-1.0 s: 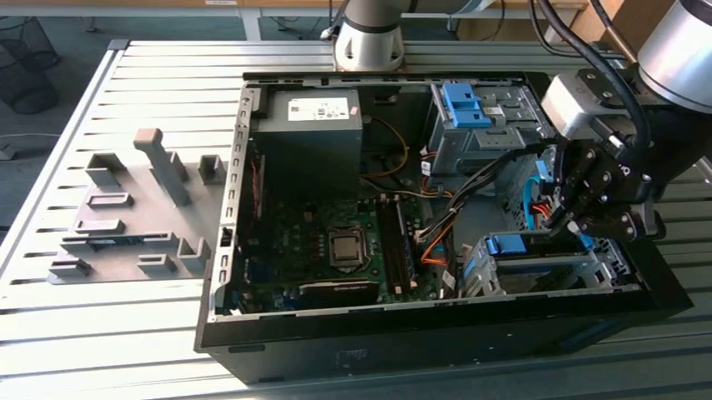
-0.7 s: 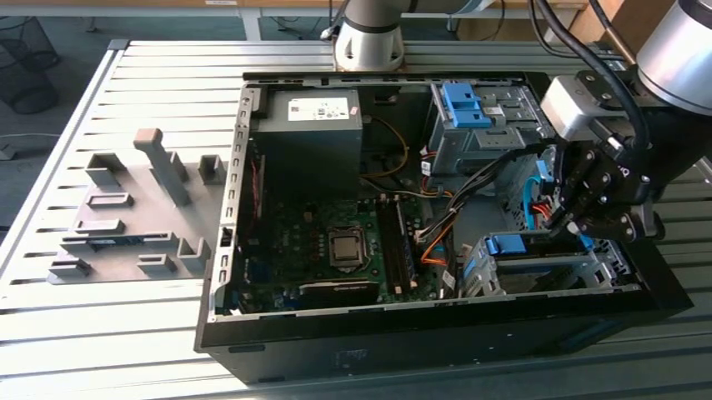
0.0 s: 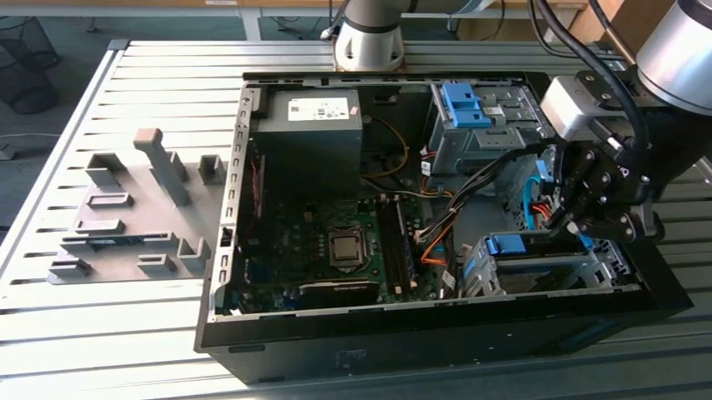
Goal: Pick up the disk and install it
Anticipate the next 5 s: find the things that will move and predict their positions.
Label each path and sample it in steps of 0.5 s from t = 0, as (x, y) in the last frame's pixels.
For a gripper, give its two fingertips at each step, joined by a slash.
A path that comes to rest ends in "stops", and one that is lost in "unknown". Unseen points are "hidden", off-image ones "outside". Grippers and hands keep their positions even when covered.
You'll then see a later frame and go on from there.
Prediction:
gripper: (558, 226)/(560, 231) (556, 228)/(559, 233) (556, 228)/(559, 233) (556, 223)/(562, 234) (564, 219)/(564, 219) (563, 219)/(564, 219) (563, 219)/(564, 219) (563, 218)/(563, 219) (566, 213)/(567, 213) (563, 211)/(563, 211) (556, 211)/(556, 211)

